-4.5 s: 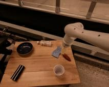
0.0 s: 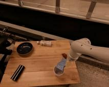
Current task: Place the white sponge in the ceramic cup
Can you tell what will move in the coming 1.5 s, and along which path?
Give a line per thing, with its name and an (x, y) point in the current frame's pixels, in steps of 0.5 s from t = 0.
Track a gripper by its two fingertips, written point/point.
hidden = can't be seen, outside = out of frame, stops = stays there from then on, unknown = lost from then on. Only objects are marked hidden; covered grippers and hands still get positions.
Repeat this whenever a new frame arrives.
pale blue-white sponge: (62, 64) (62, 64) (62, 64) (61, 66)
robot's right gripper: (66, 64)/(66, 60) (66, 64)/(66, 60) (66, 65)/(67, 60) (66, 64)/(66, 63)

